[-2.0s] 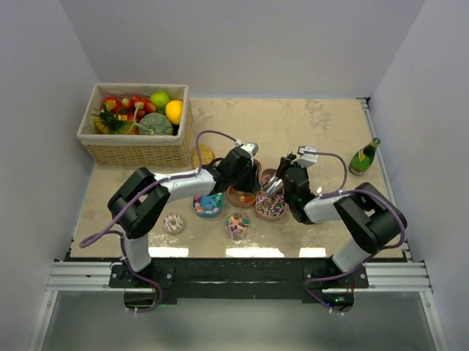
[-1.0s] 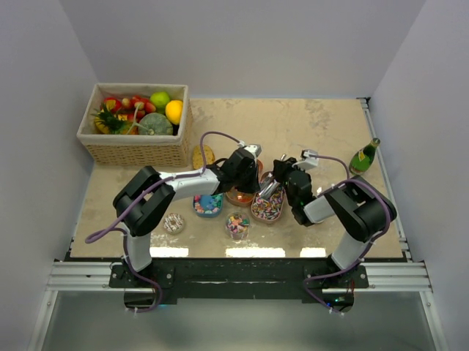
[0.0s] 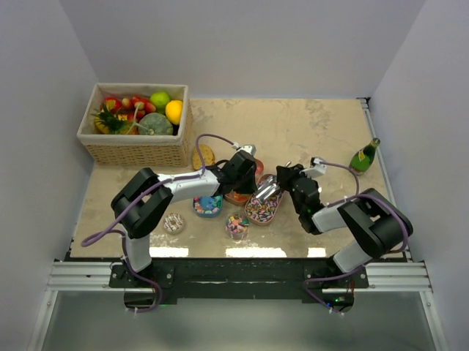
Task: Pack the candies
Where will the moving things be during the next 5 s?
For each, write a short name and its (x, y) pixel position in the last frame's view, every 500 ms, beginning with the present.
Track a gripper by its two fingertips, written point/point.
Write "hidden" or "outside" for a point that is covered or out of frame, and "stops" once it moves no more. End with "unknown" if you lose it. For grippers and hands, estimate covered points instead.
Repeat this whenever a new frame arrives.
metal scoop: (270, 187) (268, 188) (267, 190) (269, 192) (271, 194) (271, 194) (271, 195) (271, 195) (274, 196) (278, 199) (274, 206)
robot's left gripper: (253, 189)/(255, 189) (252, 189)/(255, 189) (252, 189)/(255, 189) (252, 189)/(255, 189) (252, 188)/(254, 188) (252, 188)/(254, 188) (252, 188)/(254, 188) (252, 188)/(254, 188) (252, 188)/(254, 188) (250, 186)/(252, 186) (245, 181)/(256, 181)
robot's right gripper: (277, 167)/(279, 168) (274, 167)/(276, 168) (268, 174)/(270, 175) (274, 176)/(276, 177) (280, 178)/(282, 179) (283, 181)/(285, 182) (282, 181)/(283, 183) (282, 182)/(283, 184) (286, 184)/(287, 185) (292, 187)/(293, 188) (285, 193)/(286, 194)

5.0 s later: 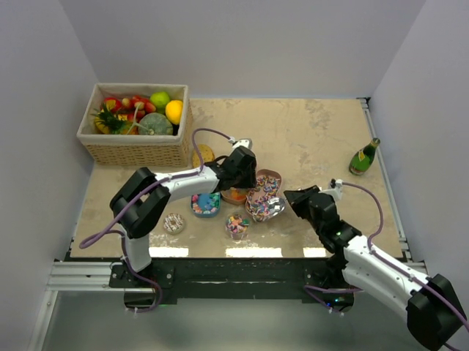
metal scoop: (275, 206) (266, 204) (258, 203) (252, 204) (250, 205) (248, 204) (247, 202) (254, 196) (287, 170) (286, 152) (281, 156)
robot's left gripper: (245, 182)/(255, 182) (239, 170)/(253, 170) (212, 168)/(227, 166) (205, 167)/(220, 165) (205, 167)/(220, 165) (204, 167)/(219, 164) (204, 167)/(219, 164) (203, 166)/(218, 164) (206, 168)/(221, 166) stops
robot's right gripper: (286, 192)/(287, 194) (279, 188)/(280, 189) (264, 185)/(265, 187) (258, 186)/(260, 187) (258, 182)/(260, 182) (252, 181)/(254, 181) (246, 177)/(248, 177) (252, 176)/(255, 175) (300, 148)/(302, 149) (301, 131)/(303, 132) (293, 131)/(300, 135)

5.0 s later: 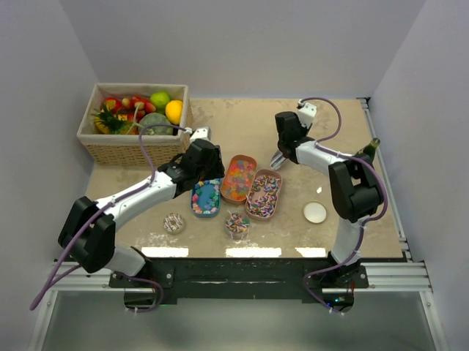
metal scoop: (281, 156) (294, 151) (291, 149) (290, 148) (291, 148) (288, 147) (292, 149) stops
gold jar lid: (314, 212) (314, 212) (314, 212) (314, 212) (314, 212) (314, 212) hidden (314, 212) (314, 212) (310, 210) (289, 180)
robot's left gripper: (208, 170)/(223, 168) (199, 166)/(218, 164) (188, 182)/(206, 179) (183, 182)/(201, 178) (182, 183)/(201, 179) (184, 184)/(202, 180) (190, 186)/(208, 183) (197, 186)/(215, 185) (201, 186)/(218, 185) (202, 185)/(219, 185) (206, 184)/(222, 184)
robot's right gripper: (293, 131)/(300, 135) (285, 132)/(298, 136) (236, 191)/(239, 189) (229, 206)/(230, 206) (227, 212)/(228, 212) (230, 215)/(231, 215) (239, 219)/(240, 218) (260, 194)/(271, 192) (300, 200)/(313, 204) (302, 204)/(302, 204) (285, 175)/(285, 175)

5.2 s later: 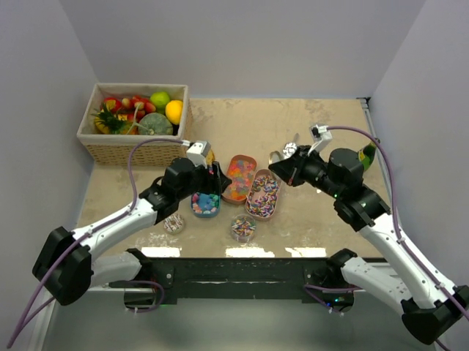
gold jar lid: (276, 159) (252, 183) (248, 194) (247, 197) (251, 202) (253, 191) (243, 209) (242, 219) (243, 224) (245, 222) (241, 220)
robot's left gripper: (216, 177)/(231, 180) (240, 177)/(243, 196) (245, 188)/(241, 208) (247, 184)/(245, 200) (243, 202)/(243, 204) (245, 195)/(246, 197) (233, 218)/(234, 218) (234, 234)/(235, 234) (235, 231)/(236, 231) (233, 230)/(236, 230) (229, 226)/(234, 226)
robot's right gripper: (271, 165)/(271, 165) (256, 190)/(256, 190) (253, 201)/(253, 201) (252, 202)/(252, 202) (249, 200)/(249, 200) (257, 174)/(267, 173) (263, 195)/(275, 195) (256, 211)/(267, 210) (249, 222)/(260, 221) (247, 220)/(256, 219) (247, 219)/(253, 219)

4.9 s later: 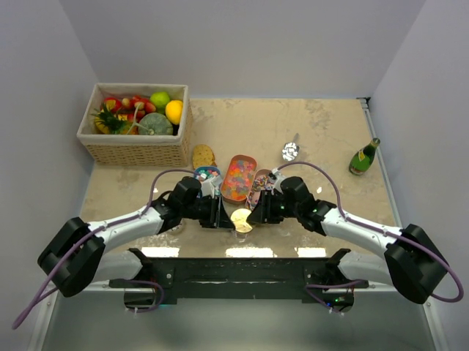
robot's left gripper: (230, 227)/(234, 227) (224, 224)/(230, 224) (222, 222)/(228, 223) (221, 220)/(228, 220) (221, 218)/(227, 218) (223, 218)/(229, 220) (224, 217)/(230, 218) (225, 218)/(230, 218) (221, 216)/(230, 217) (212, 221)/(226, 228) (215, 223)/(232, 237)
robot's right gripper: (247, 219)/(253, 219) (245, 220)/(252, 220) (246, 217)/(253, 218) (247, 214)/(252, 215) (246, 212)/(251, 212) (247, 213)/(250, 213) (243, 212)/(249, 211) (240, 210)/(247, 209) (241, 221)/(250, 217) (245, 221)/(255, 218) (245, 220)/(255, 216)

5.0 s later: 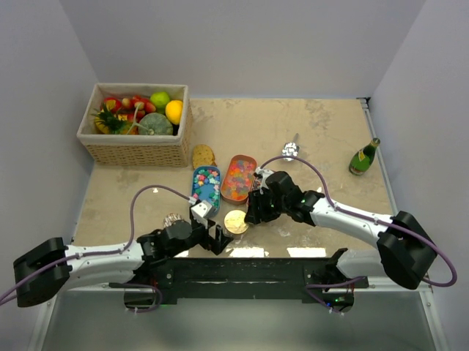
robot's left gripper: (216, 223)/(233, 237) (222, 228)/(239, 246) (222, 224)/(241, 240) (225, 223)/(243, 240) (223, 222)/(241, 238) (224, 222)/(240, 237) (224, 222)/(240, 237) (223, 221)/(241, 237) (226, 223)/(240, 237) stops
robot's right gripper: (245, 220)/(255, 216) (245, 221)/(254, 218) (243, 222)/(252, 219) (237, 223)/(248, 218) (229, 221)/(241, 217) (226, 222)/(240, 215) (231, 221)/(245, 215) (231, 221)/(243, 216) (233, 221)/(245, 217) (238, 217)/(248, 213) (241, 221)/(244, 219)

